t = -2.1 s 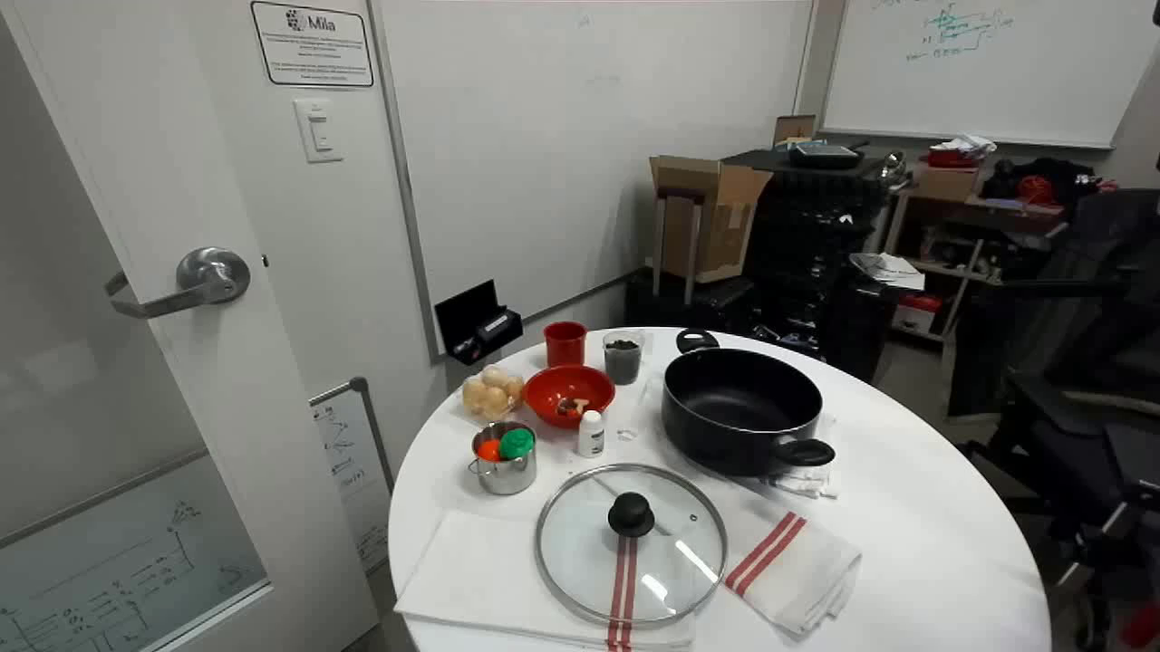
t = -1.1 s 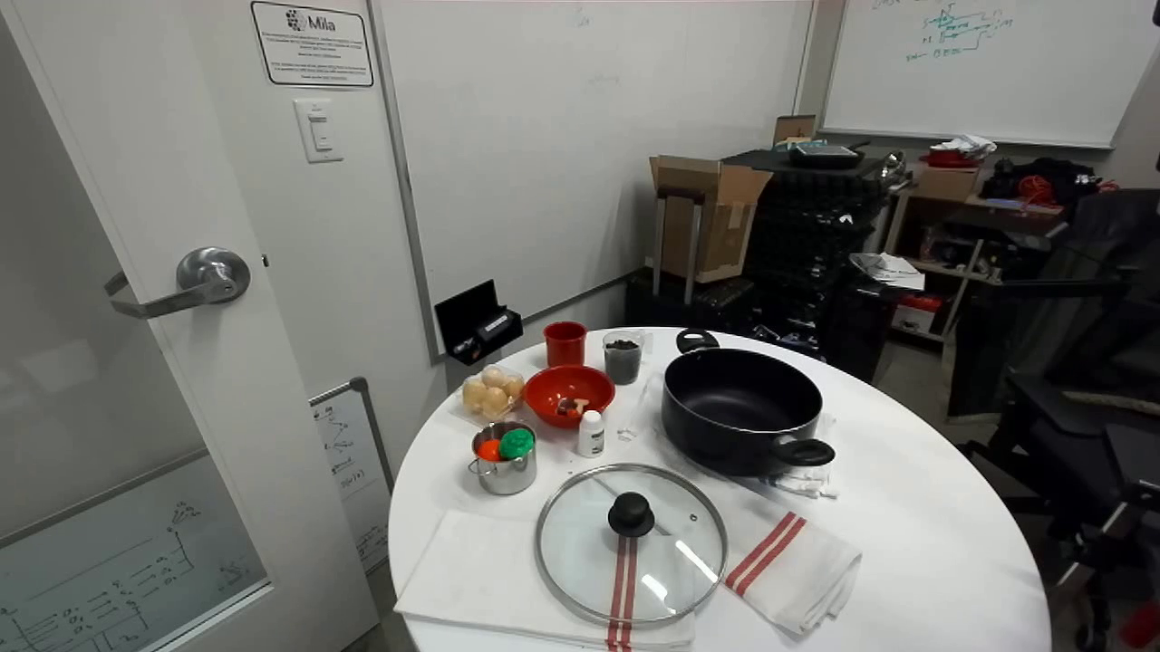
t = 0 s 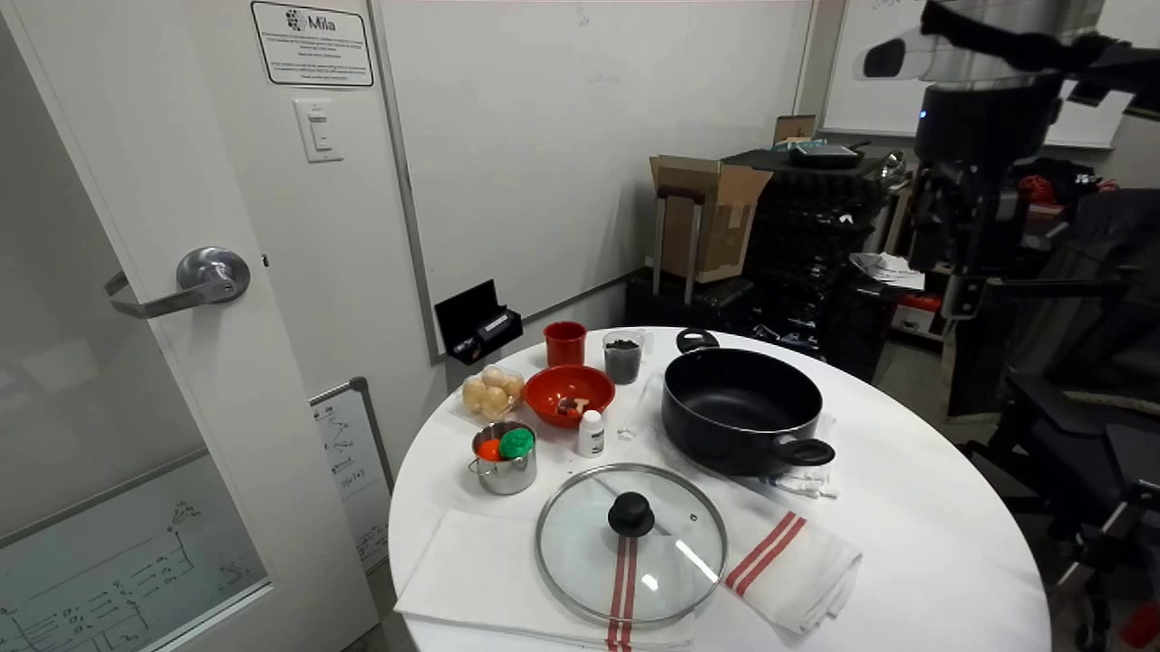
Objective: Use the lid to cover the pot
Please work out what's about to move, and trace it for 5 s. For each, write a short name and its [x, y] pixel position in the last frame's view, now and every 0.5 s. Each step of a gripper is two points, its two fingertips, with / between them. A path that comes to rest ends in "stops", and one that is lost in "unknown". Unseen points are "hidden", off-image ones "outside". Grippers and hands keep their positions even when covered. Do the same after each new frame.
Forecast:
glass lid with black knob: [631, 542] [631, 542] [631, 542] [631, 542] [631, 542] [631, 542] [631, 542] [631, 542] [629, 539] [626, 531] [617, 522]
gripper: [921, 266]/[953, 312] [796, 324]/[828, 372] [706, 387]/[728, 436] [664, 436]/[679, 487] [641, 471]/[655, 521] [638, 489]/[651, 538] [632, 488]/[643, 536] [628, 487]/[637, 534] [625, 489]/[631, 527] [620, 492]/[624, 517] [610, 482]/[614, 507]

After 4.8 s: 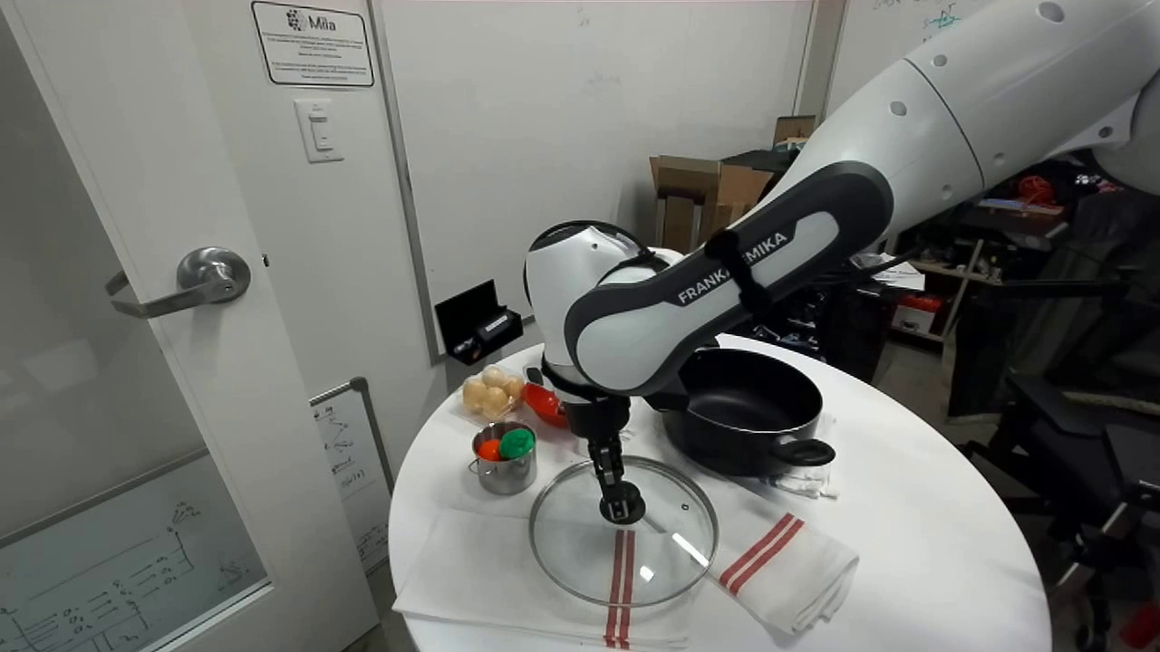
glass lid with black knob: [623, 529] [608, 512] [622, 476] [653, 421] [688, 387] [714, 381] [737, 377] [742, 379] stops
gripper: [617, 489]/[621, 514] [601, 470]/[606, 496] [615, 434]/[618, 460] [649, 380]/[649, 401] [687, 350]/[683, 367] [715, 346]/[708, 359] [741, 347]/[730, 358] [752, 346]/[740, 356] [757, 349]/[744, 358] [756, 353]/[742, 362] [750, 358]/[736, 367]

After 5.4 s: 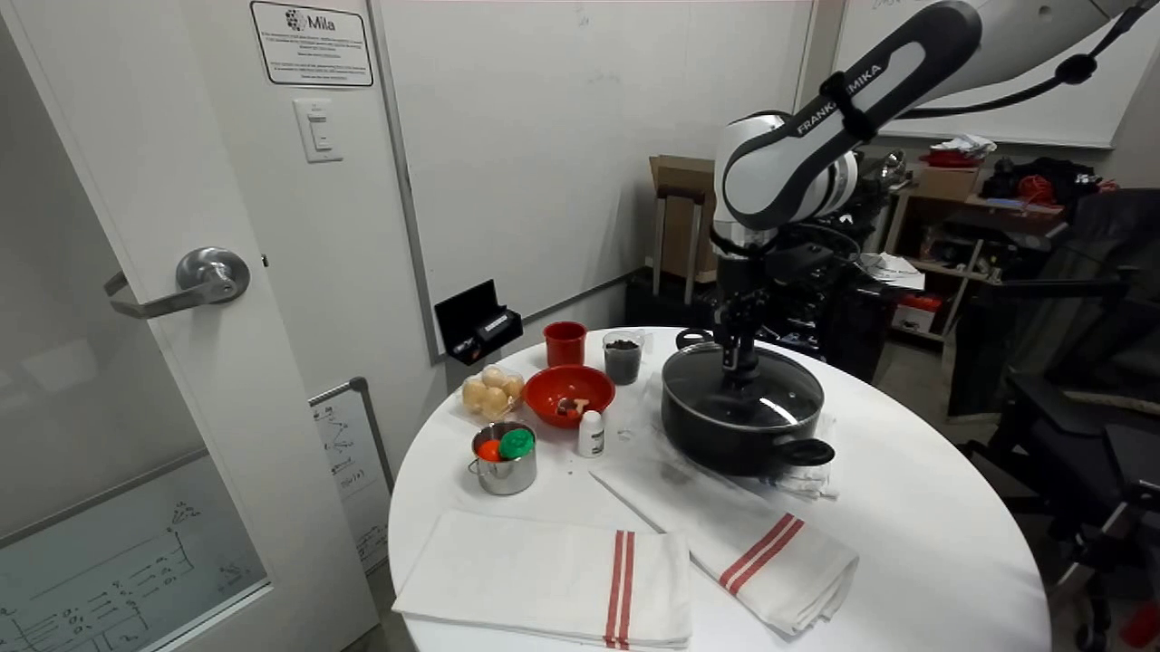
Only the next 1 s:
gripper: [747, 359]/[732, 368] [748, 357]/[731, 368] [747, 335]/[718, 351]

